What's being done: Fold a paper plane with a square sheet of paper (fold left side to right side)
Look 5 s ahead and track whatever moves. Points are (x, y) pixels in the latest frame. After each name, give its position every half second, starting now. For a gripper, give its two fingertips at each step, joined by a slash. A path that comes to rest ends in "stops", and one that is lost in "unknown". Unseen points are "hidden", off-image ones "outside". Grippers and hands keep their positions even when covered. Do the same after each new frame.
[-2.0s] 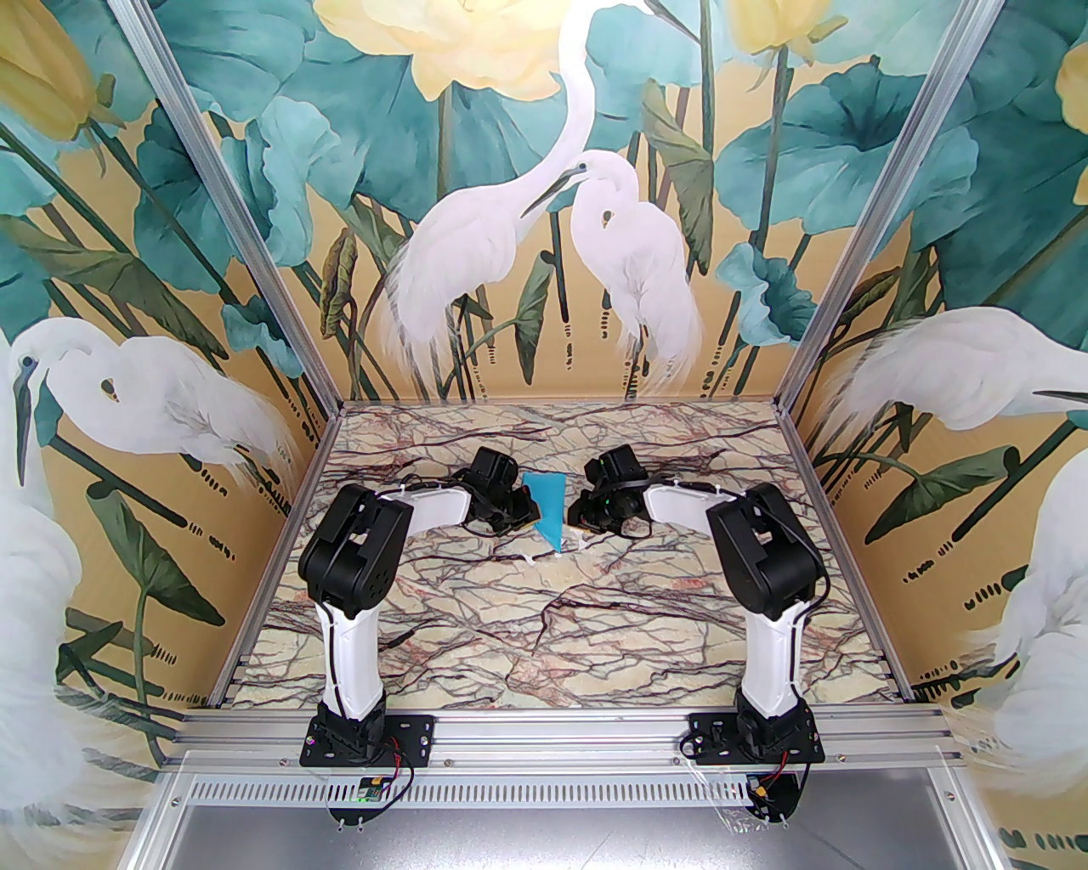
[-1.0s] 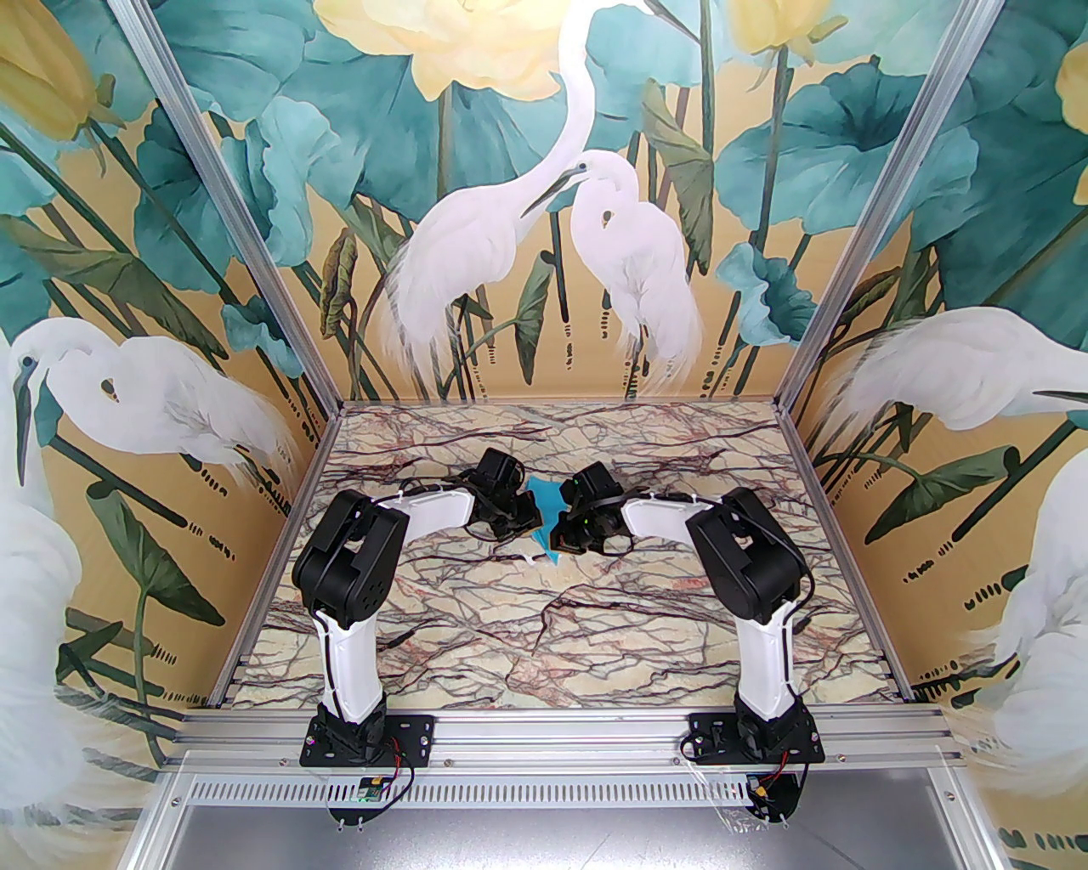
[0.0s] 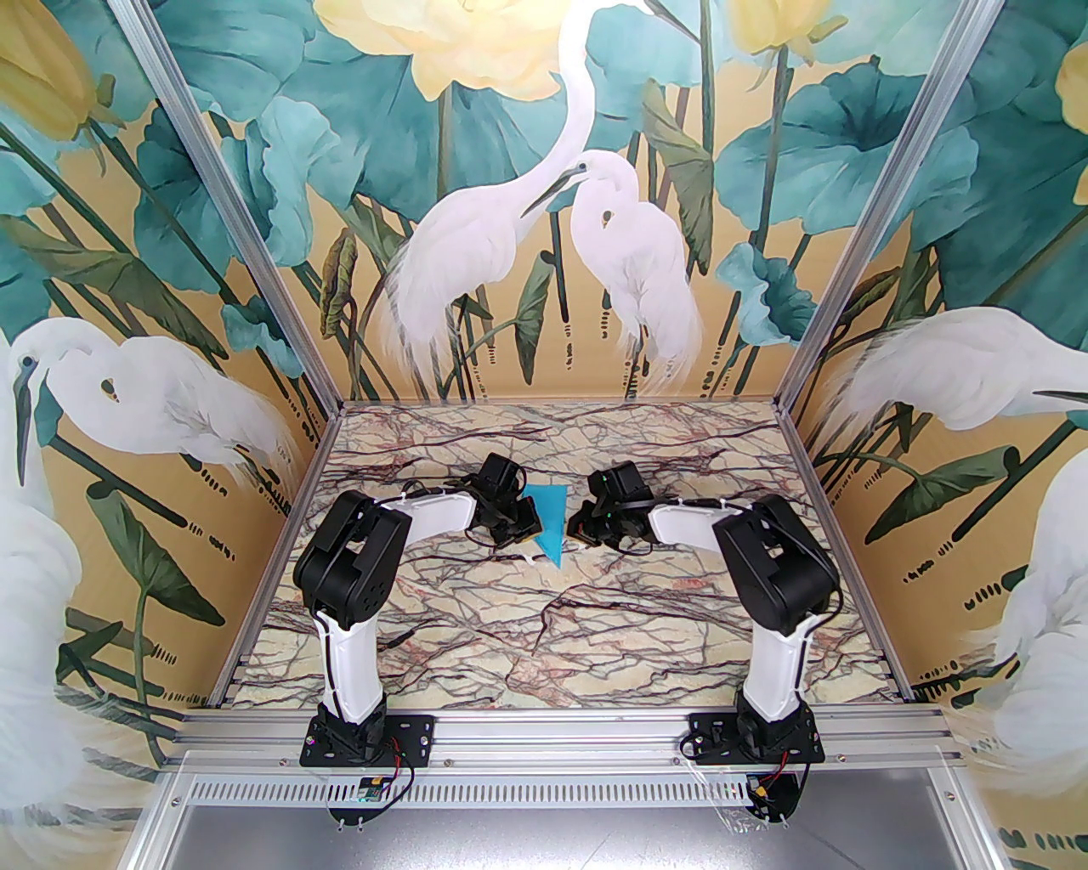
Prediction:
left gripper: (542, 530)/(541, 525) (542, 530)/(541, 525) (543, 529)/(541, 524) (548, 524)/(545, 517) (552, 508)/(547, 496) (557, 504)/(551, 490) stops
right gripper: (566, 534)/(569, 522) (559, 526)/(563, 515) (559, 525)/(563, 513) (559, 525)/(563, 513) (559, 525)/(563, 513) (559, 525)/(563, 513) (559, 525)/(563, 513) (559, 525)/(563, 513) (563, 513)/(568, 500) stops

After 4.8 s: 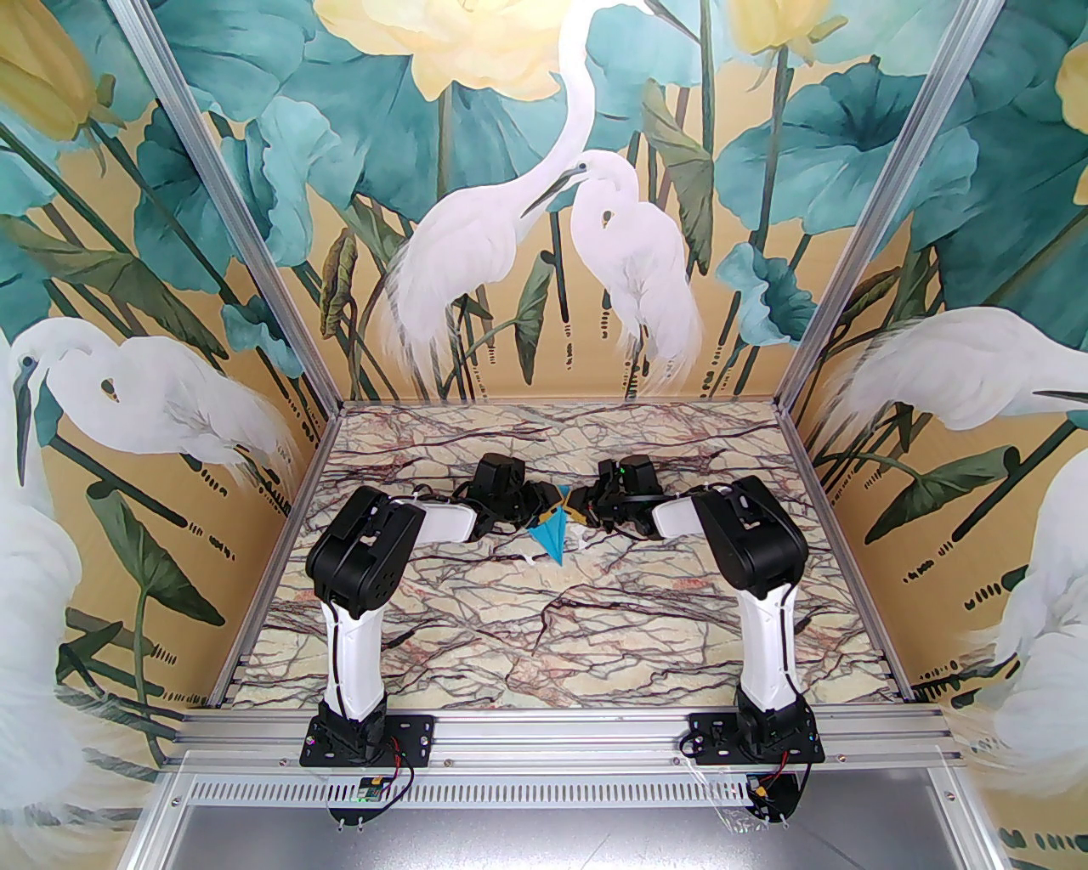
left gripper: (563, 498)/(556, 488) (563, 498)/(556, 488) (563, 498)/(556, 488) (566, 498)/(559, 486) (561, 513)/(556, 500) (559, 532)/(552, 517) (559, 532)/(552, 517) (560, 533)/(554, 518) (564, 540)/(559, 525) stops

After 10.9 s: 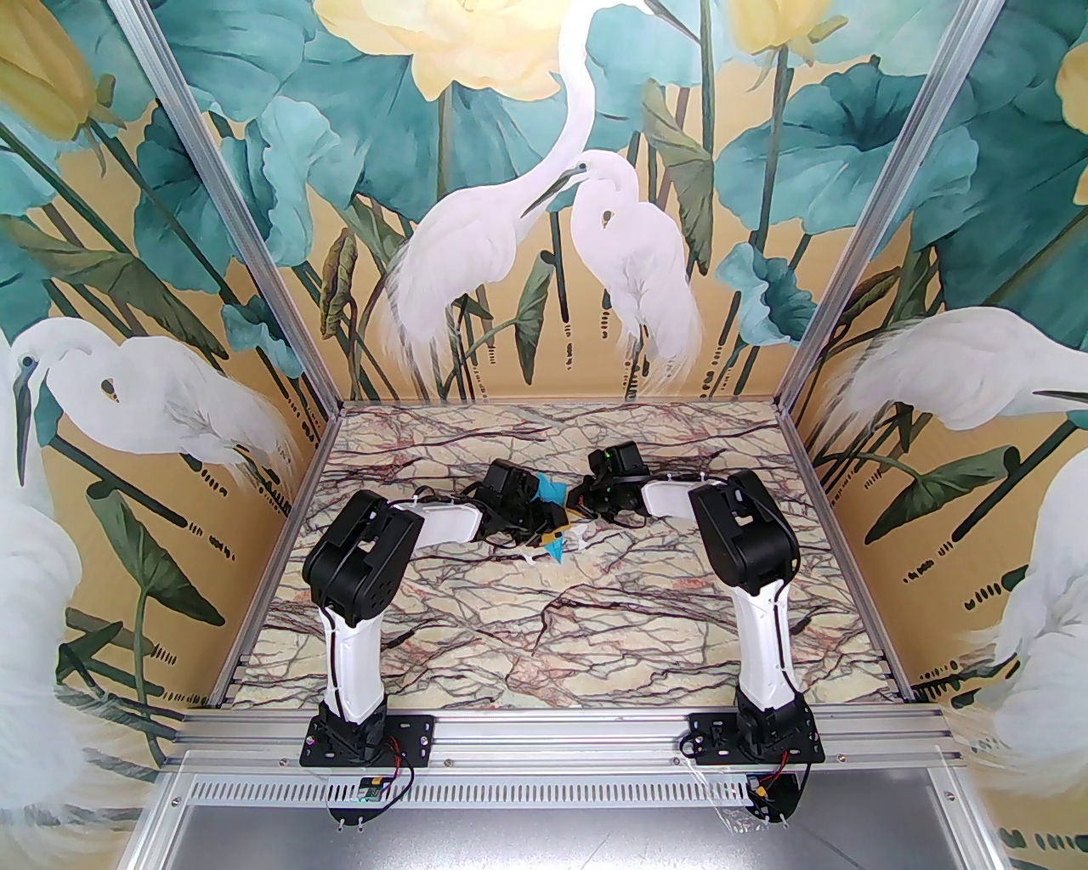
left gripper: (568, 525)/(564, 511) (566, 522)/(561, 508) (560, 513)/(554, 500) (557, 510)/(550, 496) (559, 512)/(553, 499) (563, 517)/(558, 504) (562, 507)/(556, 494) (559, 494)/(552, 480) stops
right gripper: (566, 505)/(571, 491) (565, 504)/(570, 491) (563, 503)/(567, 490) (562, 503)/(566, 489) (561, 503)/(566, 489) (561, 503)/(566, 489) (561, 503)/(566, 489) (561, 503)/(566, 489) (560, 503)/(565, 489) (547, 519)/(551, 506) (542, 535)/(546, 522)

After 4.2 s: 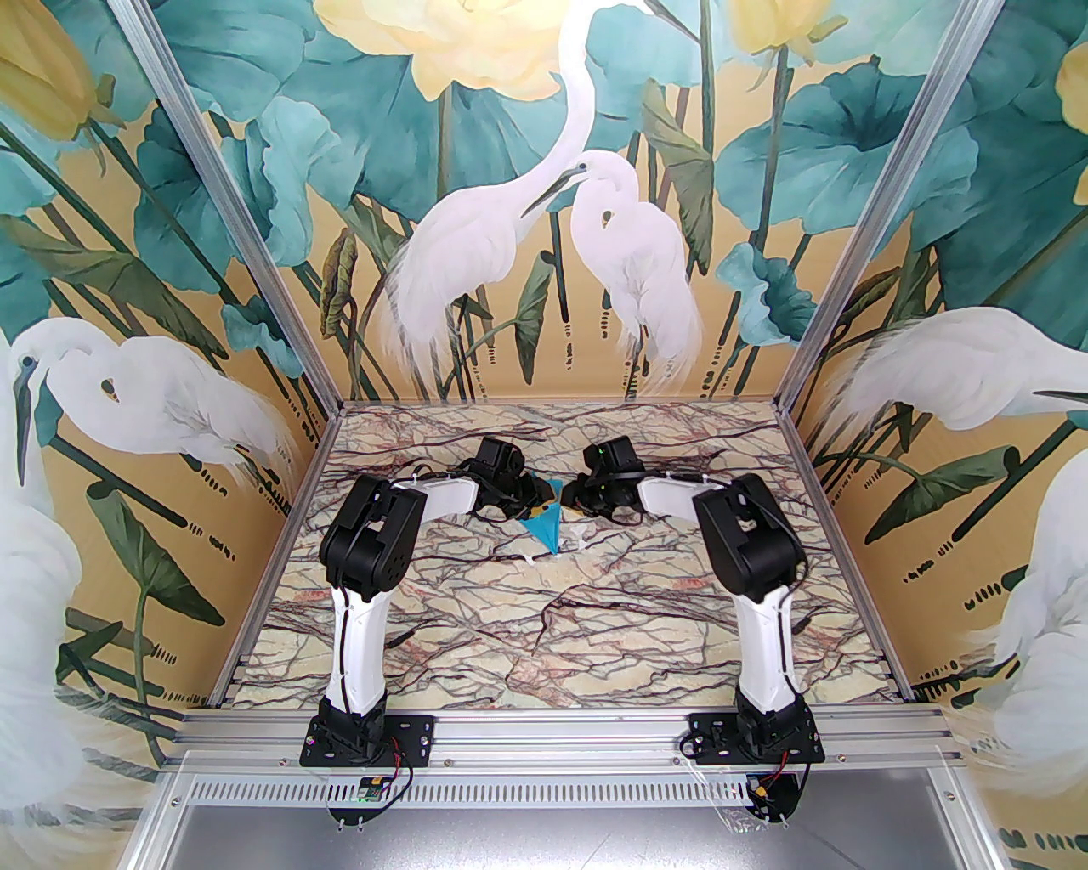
right gripper: (559, 503)/(564, 489) (539, 530)/(542, 517) (545, 539)/(548, 525) (549, 550)/(553, 535) (554, 561)/(557, 546) (560, 561)/(563, 546) (559, 550)/(562, 536) (554, 540)/(558, 527) stops

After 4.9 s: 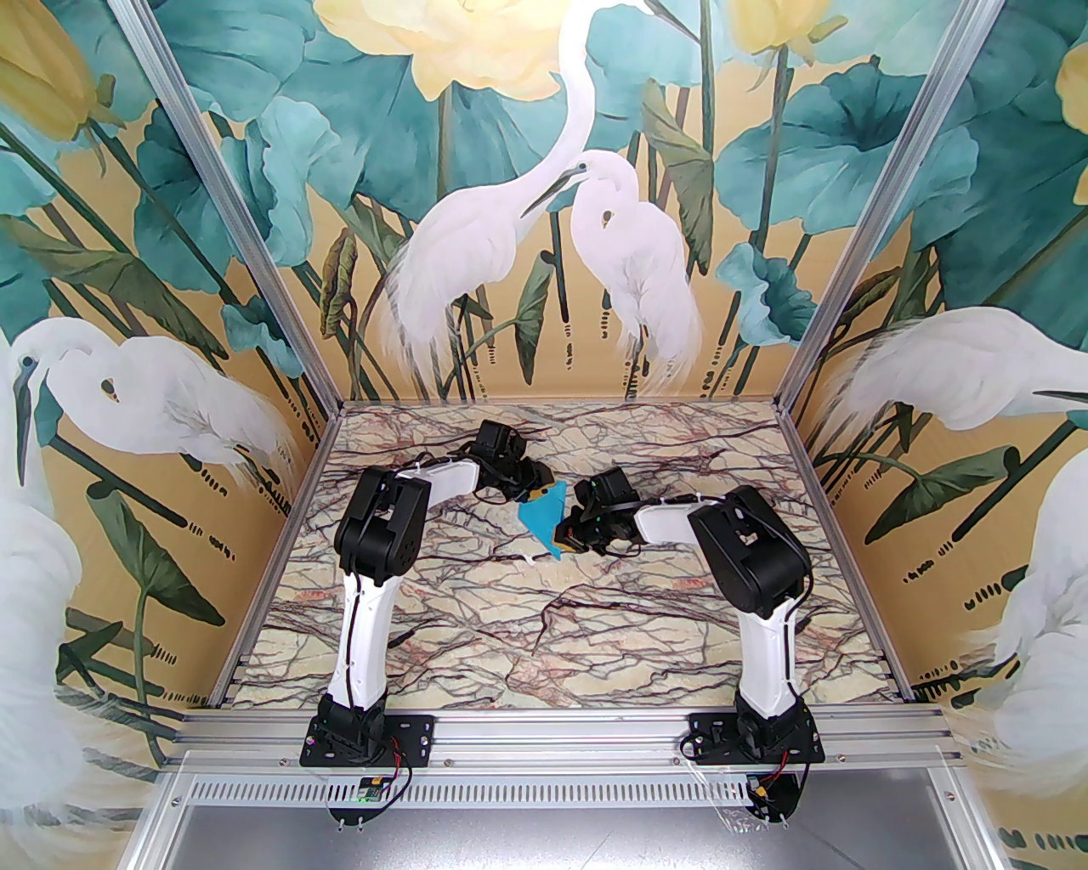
blue folded paper: (542, 511) (541, 511) (541, 511) (542, 511) (542, 511) (547, 513) (554, 510) (559, 508) (525, 495) (532, 526) (538, 533)
left gripper: (554, 484)/(549, 471) (537, 470)/(534, 457) (503, 491)/(520, 464) (513, 528)/(532, 501) (524, 517)/(544, 493) (538, 511)/(548, 495) (558, 505)/(559, 498) (559, 508)/(559, 503) (524, 488)/(530, 488) (553, 526)/(557, 522) (572, 532)/(590, 537)
right gripper: (554, 540)/(558, 527) (554, 542)/(558, 528) (546, 511)/(549, 498) (551, 517)/(554, 503) (551, 517)/(554, 505) (565, 507)/(569, 494) (581, 508)/(587, 495) (583, 515)/(588, 501) (602, 513)/(607, 500) (616, 513)/(621, 500) (619, 515)/(624, 501)

